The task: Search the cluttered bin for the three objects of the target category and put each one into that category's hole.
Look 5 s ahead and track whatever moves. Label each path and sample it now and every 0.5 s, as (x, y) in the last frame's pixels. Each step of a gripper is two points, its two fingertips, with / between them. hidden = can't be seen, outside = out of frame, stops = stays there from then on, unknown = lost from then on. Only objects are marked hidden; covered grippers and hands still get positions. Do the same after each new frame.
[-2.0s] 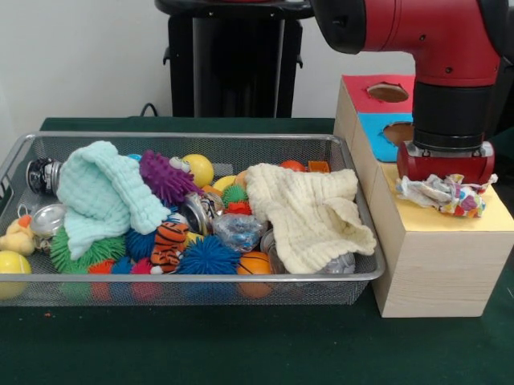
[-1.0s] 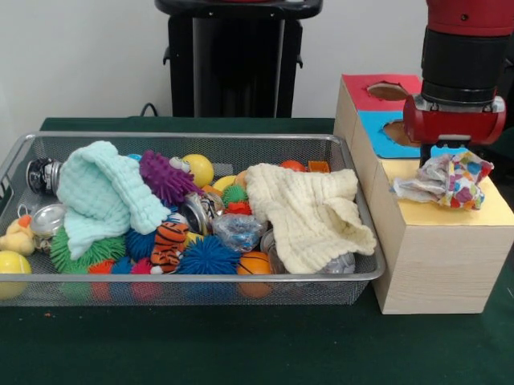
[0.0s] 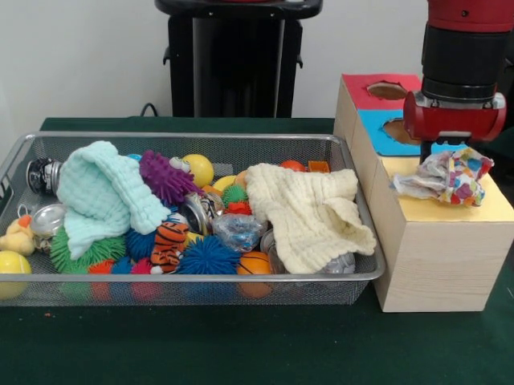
crumpled polka-dot paper: (447, 177) (455, 174) (445, 194) (381, 328) (374, 329) stops
gripper: (452, 192)/(426, 192) (445, 178)/(445, 178) (464, 161)/(452, 161) (480, 157)/(444, 157) (477, 153)/(441, 152) (473, 153)/(436, 153) (449, 164)/(410, 162) (430, 181)/(389, 178) (435, 210)/(392, 207) (435, 264)/(391, 260) (394, 296)/(353, 292)

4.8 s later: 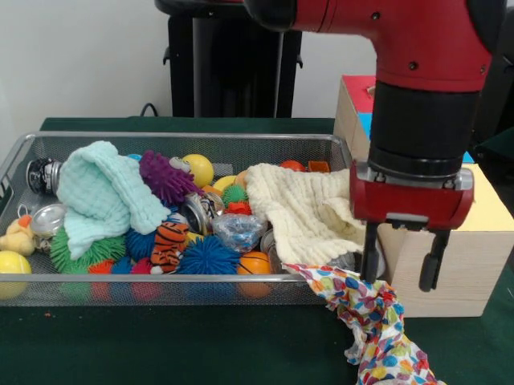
crumpled polka-dot paper: (374, 328) (374, 328) (374, 328) (374, 328) (375, 329) (377, 329) (380, 329) (381, 330) (381, 328) (383, 322) (379, 323)
gripper: (420, 283)/(377, 279) (375, 303)/(335, 298) (356, 310)/(318, 305) (375, 316)/(338, 312) (381, 319)/(344, 316) (377, 321)/(341, 318) (370, 324)/(335, 321) (355, 322)/(348, 321) (350, 320)/(350, 320) (355, 298)/(355, 298) (374, 269)/(374, 269)

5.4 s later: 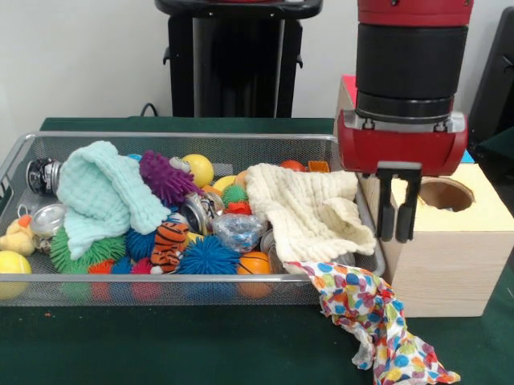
crumpled polka-dot paper: (376, 324) (376, 324) (376, 324) (376, 324) (376, 324) (375, 325) (372, 326) (366, 327) (363, 328) (364, 330) (371, 340)
gripper: (396, 238)/(385, 237) (419, 238)/(375, 236) (424, 252)/(383, 250) (408, 269)/(371, 268) (391, 272)/(357, 271) (387, 276)/(352, 276) (368, 286)/(333, 285) (346, 294)/(312, 292) (346, 297)/(312, 296) (347, 303)/(313, 302) (350, 321)/(317, 321)

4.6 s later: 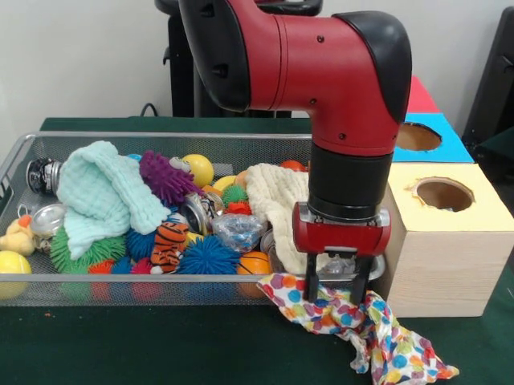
crumpled polka-dot paper: (364, 330) (374, 344) (377, 346) (376, 347) (378, 346) (380, 346) (379, 339) (381, 313) (393, 273) (428, 225) (483, 164)
gripper: (347, 303)/(313, 302) (350, 321)/(317, 321) (335, 328)/(335, 328) (339, 328)/(331, 329) (352, 329)/(318, 329) (335, 329)/(335, 329) (336, 324)/(336, 324) (351, 273)/(351, 273) (382, 213)/(382, 213) (440, 164)/(440, 164) (506, 93)/(506, 93)

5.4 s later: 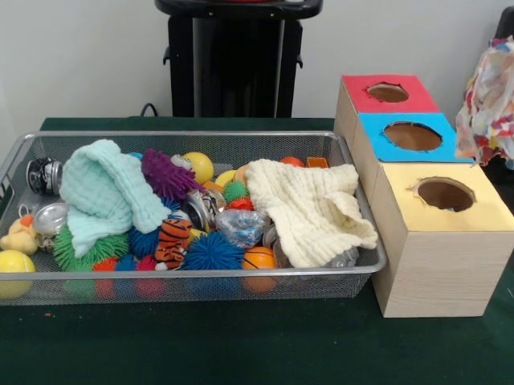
crumpled polka-dot paper: (501, 109) (488, 94) (467, 104) (444, 114) (435, 113) (440, 101) (454, 90) (466, 92) (464, 107) (452, 126) (449, 143)
gripper: outside (510, 24)/(510, 24) (474, 41)/(474, 41) (448, 57)/(448, 57) (434, 57)/(434, 57) (445, 38)/(445, 38) (460, 23)/(460, 23) (471, 20)/(471, 20) (472, 38)/(472, 38) (454, 59)/(454, 59) (454, 72)/(454, 72)

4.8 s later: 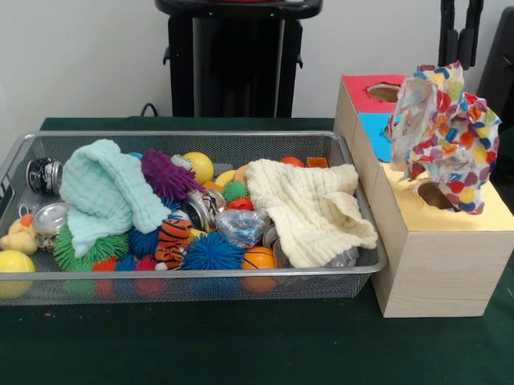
crumpled polka-dot paper: (444, 137) (455, 152) (461, 165) (464, 169) (461, 170) (455, 172) (456, 177) (454, 177) (449, 169) (447, 161) (447, 160)
gripper: (451, 68)/(451, 68) (459, 82)/(459, 82) (479, 97)/(479, 97) (474, 114)/(474, 114) (443, 120)/(443, 120) (419, 135)/(419, 135) (413, 149)/(406, 149) (423, 150)/(388, 152) (417, 132)/(381, 133) (390, 96)/(353, 95) (396, 71)/(358, 69)

